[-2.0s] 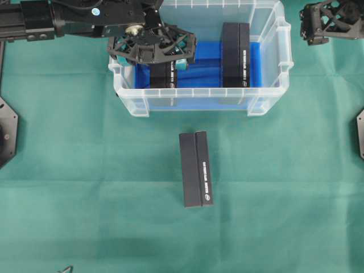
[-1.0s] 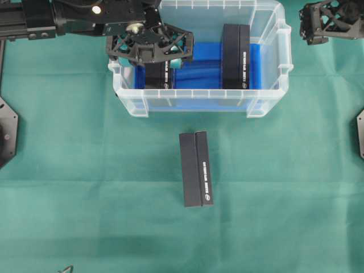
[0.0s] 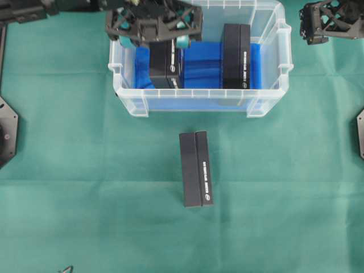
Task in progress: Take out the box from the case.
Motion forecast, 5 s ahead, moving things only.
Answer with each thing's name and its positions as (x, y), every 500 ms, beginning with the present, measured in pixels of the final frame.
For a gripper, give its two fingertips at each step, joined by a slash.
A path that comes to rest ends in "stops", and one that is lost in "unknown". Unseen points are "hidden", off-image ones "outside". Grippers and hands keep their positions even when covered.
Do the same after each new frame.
black cardboard box: (166, 47) (161, 31) (157, 21) (157, 21) (156, 20) (156, 29) (159, 57) (151, 100) (143, 140) (138, 142) (129, 149)
robot's left gripper: (155, 41)/(181, 41) (144, 14)/(173, 13) (140, 8)/(170, 7) (140, 7)/(170, 6) (140, 7)/(170, 6) (140, 9)/(170, 8) (142, 41)/(173, 42) (134, 90)/(165, 91) (125, 130)/(157, 130) (121, 134)/(153, 134) (111, 143)/(142, 143)

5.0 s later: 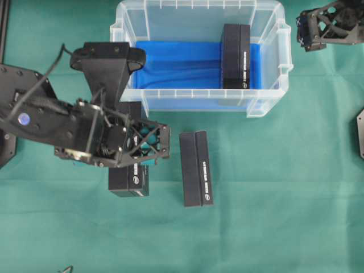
black cardboard box: (129, 149) (133, 157) (136, 165) (139, 169) (138, 172) (136, 175) stops
robot's left gripper: (111, 143)/(142, 143) (115, 151)/(142, 151) (126, 164)/(151, 165) (124, 164)/(149, 166) (114, 172)/(153, 173) (113, 173)/(153, 173) (114, 169)/(157, 168) (101, 155)/(148, 154) (74, 161)/(121, 163) (24, 161)/(70, 160) (19, 139)/(65, 137)
robot's right gripper: (296, 31)/(336, 30) (296, 31)/(336, 30) (298, 32)/(338, 31) (299, 33)/(338, 32) (299, 33)/(338, 32) (299, 32)/(338, 31) (299, 32)/(339, 31) (299, 33)/(339, 31) (299, 33)/(339, 32) (302, 34)/(342, 33) (304, 34)/(344, 33)

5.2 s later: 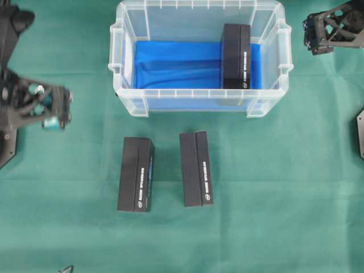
robot's left gripper: (20, 120)/(66, 118) (15, 67)/(60, 64) (12, 54)/(57, 51) (12, 54)/(57, 51) (13, 54)/(58, 52) (16, 53)/(60, 51) (19, 52)/(63, 49) stops
robot's right gripper: (304, 34)/(344, 33) (306, 36)/(346, 35) (307, 37)/(348, 36) (307, 38)/(348, 37) (300, 43)/(340, 43) (263, 44)/(304, 43) (228, 47)/(269, 46) (220, 47)/(261, 47) (220, 46)/(261, 46) (220, 41)/(260, 43) (219, 41)/(260, 43)

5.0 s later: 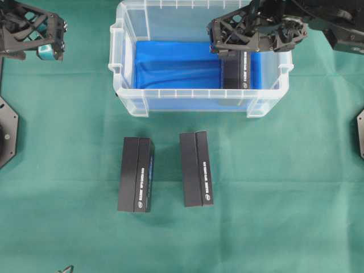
black cardboard box: (236, 59) (236, 59) (236, 59) (236, 59) (236, 59) (236, 59) (236, 59) (237, 57) (238, 55) (240, 53) (246, 45)
robot's right gripper: (219, 41)/(260, 43) (219, 41)/(260, 43) (219, 42)/(259, 44) (216, 47)/(256, 47) (219, 50)/(258, 50) (217, 50)/(255, 51) (215, 52)/(253, 53) (220, 52)/(248, 53) (217, 50)/(245, 51) (223, 40)/(253, 41) (231, 23)/(264, 25)

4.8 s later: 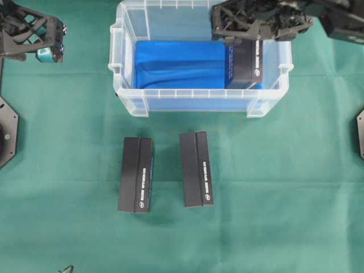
black cardboard box: (244, 48) (247, 42) (251, 37) (252, 34) (252, 33) (255, 44) (258, 74) (258, 111) (257, 140) (256, 166) (255, 172)
robot's right gripper: (230, 30)/(261, 31) (232, 16)/(267, 18) (236, 12)/(272, 14) (236, 11)/(272, 13) (236, 10)/(272, 12) (238, 16)/(274, 17) (239, 47)/(276, 47) (243, 97)/(281, 96) (248, 139)/(286, 139) (241, 150)/(275, 150) (245, 157)/(275, 158)

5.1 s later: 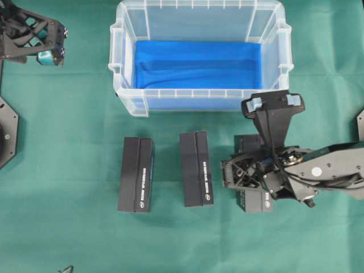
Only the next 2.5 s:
robot's right gripper: (242, 159)/(272, 159) (239, 160)/(269, 160) (236, 159)/(275, 160) (238, 158)/(278, 159) (241, 152)/(285, 153) (250, 143)/(299, 143)

